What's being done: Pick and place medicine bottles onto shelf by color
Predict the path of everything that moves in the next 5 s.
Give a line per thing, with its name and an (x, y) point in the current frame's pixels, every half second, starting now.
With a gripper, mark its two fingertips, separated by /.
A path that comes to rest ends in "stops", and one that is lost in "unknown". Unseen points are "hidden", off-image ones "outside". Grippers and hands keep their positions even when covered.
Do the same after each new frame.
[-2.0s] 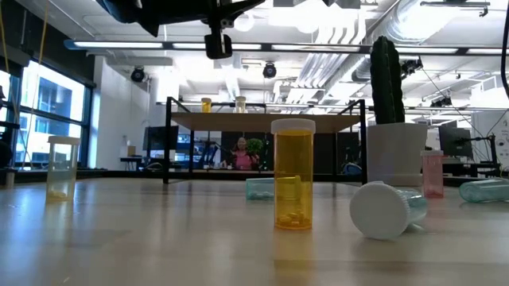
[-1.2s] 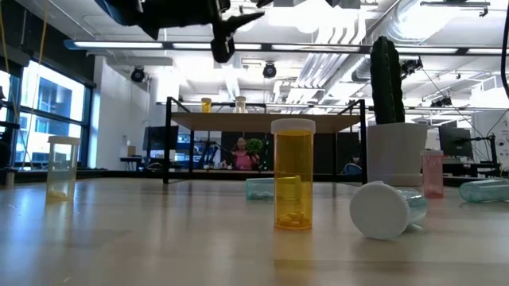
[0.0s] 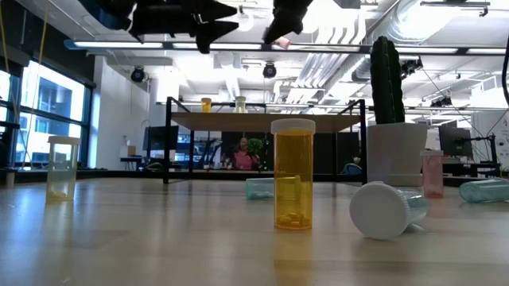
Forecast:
small pink pill bottle: (278, 40) (284, 45) (291, 57) (297, 71) (297, 68) (281, 81) (273, 100) (275, 110) hidden hidden hidden
robot's right gripper: (267, 43)/(268, 39) (273, 44)/(277, 44) (279, 56)/(283, 56) (282, 74)/(285, 75) (287, 60)/(291, 62) (272, 73)/(276, 75) (263, 95)/(267, 97) (267, 106)/(272, 107) stops

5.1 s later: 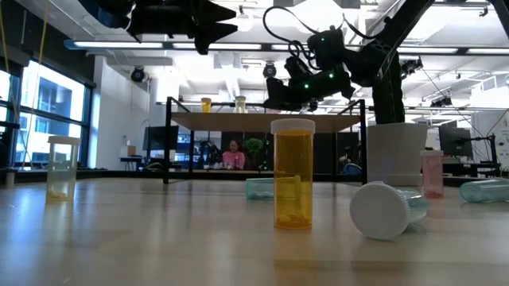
robot's left gripper: (234, 25)/(233, 14) (234, 25)/(233, 14) (234, 25)/(233, 14) (232, 27)/(232, 16) (219, 42)/(220, 32) (212, 37)/(212, 26) (211, 38)/(212, 29) stops
robot's right gripper: (264, 107)/(268, 108) (263, 108)/(269, 109) (263, 108)/(270, 110) (266, 90)/(273, 92) (272, 66)/(278, 68) (267, 63)/(274, 65) (268, 96)/(275, 98) (267, 115)/(273, 117) (269, 117)/(275, 119) (271, 121)/(275, 122) (274, 121)/(276, 122)

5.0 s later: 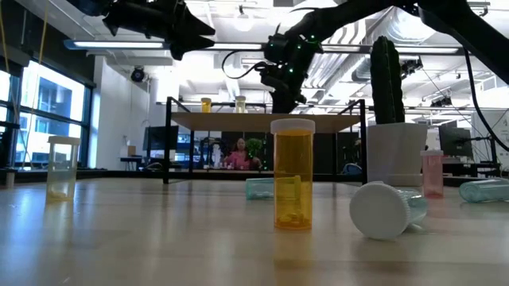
small pink pill bottle: hidden (279, 87) (266, 33) (252, 1) hidden hidden hidden hidden (246, 4) (246, 21) (247, 50)
robot's left gripper: (211, 40)/(212, 31) (211, 40)/(212, 31) (217, 37)/(217, 27) (232, 12)/(233, 1) outside outside outside outside outside (245, 33)/(248, 31) (243, 64)/(245, 61)
robot's right gripper: (274, 121)/(276, 122) (272, 85)/(274, 87) (258, 23)/(258, 28) outside outside outside outside outside outside (262, 30)/(261, 39) (263, 32)/(260, 40)

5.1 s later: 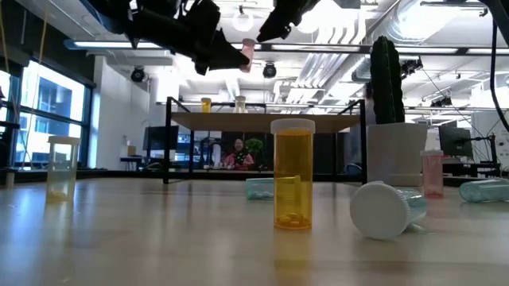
small pink pill bottle: (247, 56) (248, 55) (249, 50) (249, 49) (250, 47) (250, 47) (268, 35) (285, 33) (279, 82) (275, 102) (278, 109)
robot's left gripper: (244, 63)/(246, 61) (246, 60)/(249, 58) (247, 56)/(249, 54) (248, 53)/(250, 51) (248, 53)/(250, 51) (247, 53)/(250, 51) (245, 50)/(251, 47) (230, 32)/(236, 29) (224, 26)/(230, 23) stops
robot's right gripper: (261, 32)/(258, 39) (254, 33)/(250, 40) (252, 37)/(249, 43) (249, 33)/(246, 39) (249, 34)/(246, 38) (249, 36)/(247, 39) (261, 24)/(260, 27) (285, 25)/(285, 29) (276, 72)/(277, 74) (270, 94)/(272, 95) (274, 101)/(275, 102)

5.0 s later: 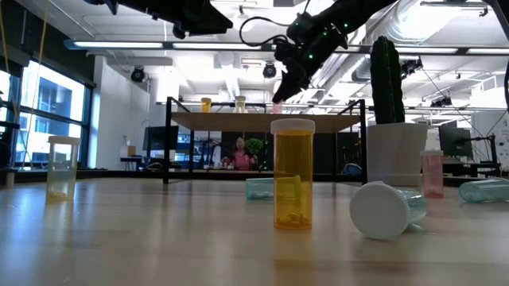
robot's left gripper: (224, 28)/(230, 24) (224, 28)/(230, 25) (223, 31)/(229, 29) (205, 42)/(213, 45) (187, 38)/(195, 41) (184, 41)/(192, 43) (185, 41)/(193, 43) (185, 41)/(193, 43) (190, 47)/(197, 47) (196, 47)/(201, 46) (198, 45)/(203, 44)
robot's right gripper: (274, 101)/(275, 102) (275, 103)/(277, 104) (271, 92)/(273, 93) (255, 75)/(256, 78) (237, 96)/(238, 96) (235, 111)/(238, 110) (235, 110)/(238, 108) (235, 109)/(238, 107) (251, 93)/(253, 92) (286, 66)/(286, 70) (329, 97)/(328, 103)

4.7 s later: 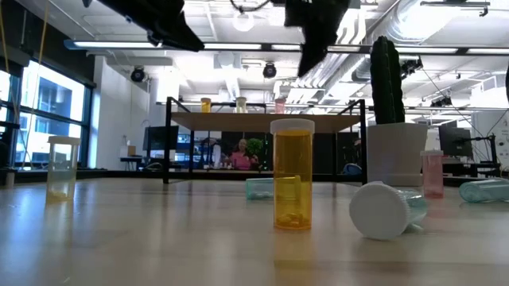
teal pill bottle: (273, 188) (273, 188) (273, 188) (273, 188) (273, 188) (273, 188) (273, 188) (273, 188) (273, 188) (273, 188) (293, 160)
robot's left gripper: (197, 47)/(202, 45) (198, 47)/(202, 45) (200, 61)/(204, 55) (205, 61)/(208, 52) (210, 67)/(210, 58) (243, 102)/(241, 97) (261, 151)/(260, 151) (266, 174)/(265, 175) (268, 192)/(267, 195) (268, 193)/(267, 195) (284, 172)/(286, 173)
robot's right gripper: (302, 73)/(301, 79) (336, 97)/(334, 104) (356, 108)/(343, 116) (376, 92)/(350, 101) (334, 102)/(319, 107) (328, 87)/(318, 91) (329, 88)/(320, 92) (329, 89)/(320, 92) (329, 89)/(320, 93) (322, 83)/(316, 85) (329, 33)/(326, 41)

